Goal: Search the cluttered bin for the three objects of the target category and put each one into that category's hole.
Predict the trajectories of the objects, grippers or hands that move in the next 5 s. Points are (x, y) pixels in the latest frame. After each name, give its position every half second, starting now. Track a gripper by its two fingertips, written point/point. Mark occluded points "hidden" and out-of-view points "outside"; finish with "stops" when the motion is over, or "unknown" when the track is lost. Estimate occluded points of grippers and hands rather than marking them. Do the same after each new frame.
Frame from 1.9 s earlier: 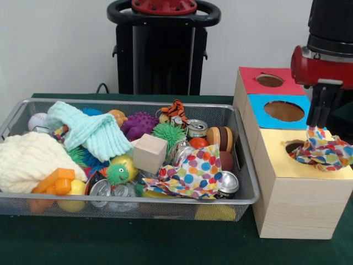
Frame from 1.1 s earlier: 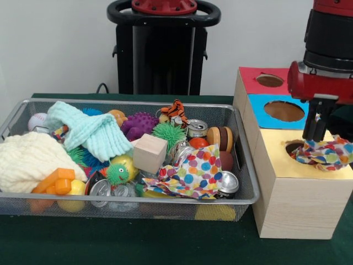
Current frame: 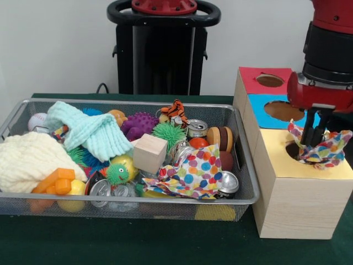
crumpled polka-dot paper: (321, 148) (320, 147) (310, 145) (309, 149) (308, 149) (307, 149) (306, 149) (306, 149) (306, 149) (303, 154) (296, 153)
gripper: (305, 145)/(305, 145) (307, 143)/(307, 143) (296, 153)/(296, 153) (287, 157)/(287, 157) (289, 156)/(289, 156) (299, 124)/(299, 124) (308, 99)/(308, 99) (309, 104)/(309, 104) (311, 131)/(311, 131) (304, 145)/(304, 145) (302, 150)/(302, 150)

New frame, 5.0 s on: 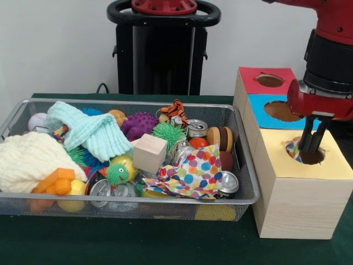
gripper: (302, 150)/(302, 150) (305, 150)/(305, 150) (302, 155)/(302, 155) (315, 149)/(315, 149) (331, 137)/(331, 137) (343, 133)/(343, 133) (333, 129)/(333, 129) (331, 142)/(331, 142) (296, 156)/(296, 156) (237, 163)/(237, 163) (211, 169)/(211, 169)

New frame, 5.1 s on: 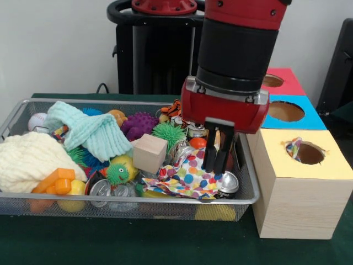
polka-dot paper sheet: (189, 175) (189, 175) (189, 175) (189, 175) (189, 175) (189, 175) (188, 175) (188, 180) (190, 185) (192, 186) (193, 181)
gripper: (209, 171)/(209, 171) (208, 186)/(203, 185) (211, 191)/(186, 187) (210, 189)/(185, 186) (211, 185)/(188, 182) (199, 182)/(177, 180) (192, 181)/(171, 179) (194, 191)/(174, 189) (199, 198)/(179, 197) (188, 198)/(188, 198) (189, 194)/(189, 194)

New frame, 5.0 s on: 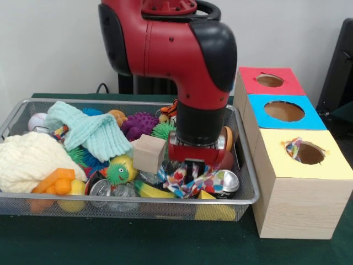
polka-dot paper sheet: (193, 180) (213, 161) (261, 133) (312, 119) (329, 123) (328, 128) (314, 129) (299, 132) (296, 137) (301, 141) (310, 145)
wooden cube: (149, 154) (150, 154) (159, 173) (162, 177) stops
gripper: (190, 192)/(190, 192) (209, 168)/(209, 168) (250, 146)/(250, 146) (304, 130)/(304, 130) (329, 130)/(329, 130) (323, 140)/(323, 140) (303, 141)/(303, 141) (288, 141)/(288, 141) (282, 149)/(282, 149) (287, 151)/(287, 151) (296, 156)/(296, 156)

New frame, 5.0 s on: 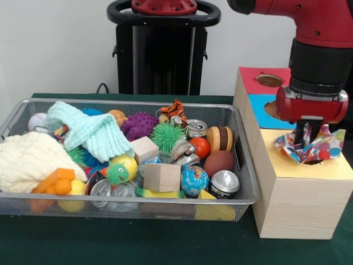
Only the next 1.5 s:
polka-dot paper sheet: (311, 145) (315, 146) (320, 141) (322, 138)
gripper: (297, 156)/(297, 156) (302, 157)/(302, 157) (308, 153)/(308, 153) (310, 149)/(310, 149)

